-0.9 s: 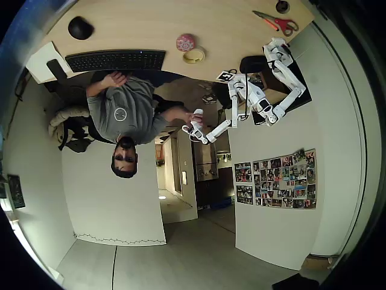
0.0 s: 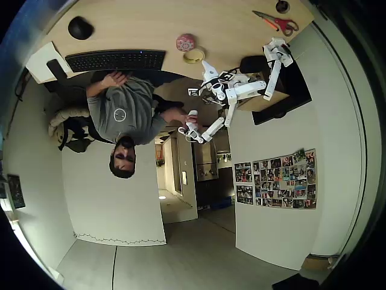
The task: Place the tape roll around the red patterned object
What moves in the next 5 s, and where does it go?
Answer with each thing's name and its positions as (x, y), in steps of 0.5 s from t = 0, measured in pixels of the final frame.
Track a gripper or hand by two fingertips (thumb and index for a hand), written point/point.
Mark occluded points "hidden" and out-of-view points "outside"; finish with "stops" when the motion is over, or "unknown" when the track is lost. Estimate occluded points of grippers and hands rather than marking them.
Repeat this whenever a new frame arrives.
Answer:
beige masking tape roll: (194, 56) (194, 56) (194, 56) (200, 54) (204, 56) (209, 56) (217, 54) (208, 54) (202, 52) (197, 49) (191, 49)
white robot gripper: (202, 61)/(204, 62) (197, 63)/(200, 63) (198, 61)/(201, 62) (199, 58)/(202, 59) (201, 61)/(204, 62) (207, 62)/(210, 63) (216, 61)/(219, 61) (210, 58)/(213, 58) (205, 56)/(208, 55) (201, 54)/(203, 54) (195, 54)/(197, 54)
human hand on the right: (183, 126)/(194, 124) (183, 125)/(195, 123) (183, 121)/(195, 119) (185, 121)/(196, 119) (190, 126)/(199, 124) (193, 127)/(203, 126) (195, 125)/(205, 123) (190, 124)/(199, 122) (185, 123)/(195, 122) (183, 124)/(193, 123) (180, 127)/(190, 125)

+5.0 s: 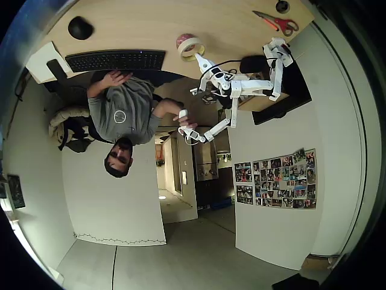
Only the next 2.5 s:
beige masking tape roll: (191, 49) (190, 46) (188, 42) stops
white robot gripper: (195, 54)/(197, 54) (194, 56)/(197, 56) (194, 57)/(198, 58) (202, 59)/(205, 60) (215, 57)/(218, 58) (220, 60)/(223, 60)
human hand on the right: (180, 127)/(190, 125) (180, 127)/(190, 124) (181, 128)/(192, 125) (187, 129)/(199, 125) (193, 126)/(205, 122) (198, 133)/(210, 127)

